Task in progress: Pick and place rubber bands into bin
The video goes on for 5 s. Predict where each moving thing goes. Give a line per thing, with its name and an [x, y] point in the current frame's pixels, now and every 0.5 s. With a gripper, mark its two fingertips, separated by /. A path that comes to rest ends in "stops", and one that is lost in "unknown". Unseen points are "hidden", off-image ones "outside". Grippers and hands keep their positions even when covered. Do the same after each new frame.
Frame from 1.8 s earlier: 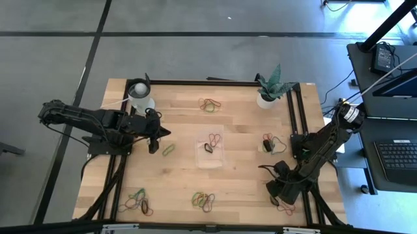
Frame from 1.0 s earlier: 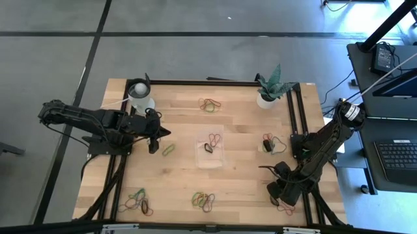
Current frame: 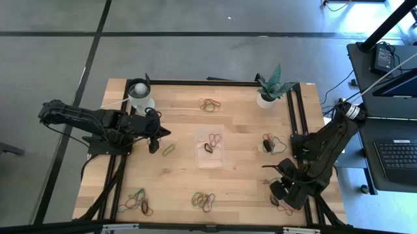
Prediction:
gray rubber band: [270, 182] [279, 174] [280, 172] [260, 158] [232, 140] [211, 137] [205, 149] [206, 151] stops
light green rubber band: [274, 181] [276, 173] [264, 167] [261, 166] stops
robot's left gripper: [171, 133]/[171, 133] [171, 133]/[171, 133] [171, 133]/[171, 133] [171, 133]/[171, 133] [171, 133]/[171, 133] [171, 133]/[171, 133] [171, 133]/[171, 133] [171, 133]/[171, 133] [171, 135]/[171, 135] [171, 140]/[171, 140] [172, 147]/[172, 147]
robot's right gripper: [285, 182]/[285, 182] [287, 172]/[287, 172] [284, 173]/[284, 173] [264, 158]/[264, 158] [226, 132]/[226, 132] [211, 136]/[211, 136] [207, 152]/[207, 152] [206, 151]/[208, 150] [212, 147]/[214, 144] [241, 155]/[241, 154] [255, 166]/[255, 166]

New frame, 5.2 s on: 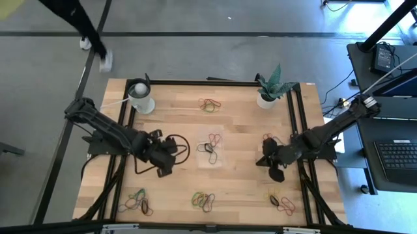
robot's left gripper: [169, 155]/[169, 155] [152, 168]/[152, 168] [136, 179]/[138, 183] [131, 189]/[131, 194] [131, 191]/[131, 196] [131, 194]/[131, 194] [133, 200]/[133, 200] [161, 186]/[161, 186] [194, 149]/[194, 149] [210, 145]/[210, 145] [210, 149]/[211, 151]

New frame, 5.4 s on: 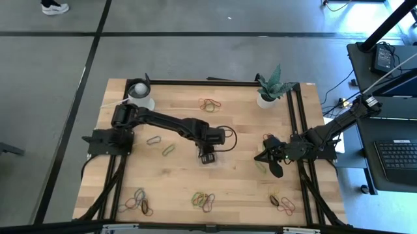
robot's left gripper: [210, 146]/[211, 150] [202, 146]/[202, 146] [190, 163]/[190, 163] [178, 152]/[178, 152] [178, 133]/[178, 133] [175, 137]/[175, 137] [175, 135]/[175, 135] [175, 135]/[175, 135] stops
robot's right gripper: [255, 160]/[255, 159] [254, 160]/[254, 160] [248, 155]/[248, 155] [227, 120]/[227, 119] [214, 99]/[215, 99] [217, 103]/[220, 101] [219, 105]/[223, 102] [218, 103]/[222, 101] [215, 104]/[218, 103] [220, 104]/[220, 104] [221, 105]/[222, 104]

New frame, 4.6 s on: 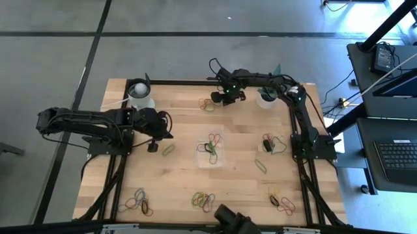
red rubber band: [210, 104] [210, 104] [210, 104] [210, 104] [212, 103] [215, 101] hidden hidden [222, 138] [214, 151] [210, 153]
robot's left gripper: [173, 138]/[173, 138] [173, 138]/[173, 138] [173, 134]/[173, 134] [174, 131]/[174, 131] [175, 130]/[175, 130] [175, 130]/[175, 130] [175, 130]/[175, 130] [175, 131]/[175, 131] [177, 137]/[177, 137] [174, 148]/[174, 148] [174, 148]/[174, 148]
robot's right gripper: [224, 106]/[224, 106] [221, 103]/[221, 103] [220, 105]/[219, 102] [223, 108]/[221, 103] [224, 108]/[224, 108] [227, 106]/[227, 106] [223, 101]/[223, 101] [221, 102]/[221, 102] [218, 131]/[218, 131] [211, 148]/[211, 148] [209, 151]/[209, 151]

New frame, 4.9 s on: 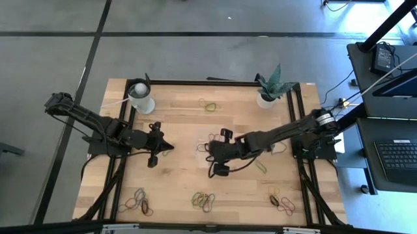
robot's left gripper: [174, 148]/[174, 148] [174, 148]/[174, 148] [173, 150]/[173, 150] [180, 155]/[180, 155] [184, 158]/[184, 158] [177, 147]/[177, 147] [172, 127]/[173, 131] [156, 127]/[159, 131] [153, 134]/[155, 137] [156, 141]/[157, 141] [167, 138]/[167, 138]
robot's right gripper: [212, 151]/[212, 151] [208, 151]/[210, 148] [222, 153]/[222, 152] [247, 174]/[247, 174] [248, 186]/[248, 186] [242, 172]/[242, 172] [248, 158]/[248, 158] [250, 155]/[250, 155] [250, 154]/[250, 154] [250, 156]/[250, 156] [254, 163]/[254, 163]

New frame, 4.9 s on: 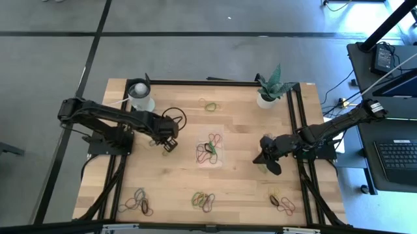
robot's left gripper: [166, 138]/[166, 138] [166, 138]/[166, 139] [162, 137]/[163, 138] [160, 133]/[162, 137] [153, 137]/[155, 140] [158, 140]/[158, 140] [165, 137]/[165, 137] [162, 141]/[164, 143] [161, 138]/[164, 141] [163, 141]/[164, 141] [179, 136]/[179, 136]
robot's right gripper: [254, 163]/[254, 163] [254, 163]/[254, 163] [252, 162]/[252, 162] [250, 158]/[250, 158] [249, 155]/[249, 155] stops

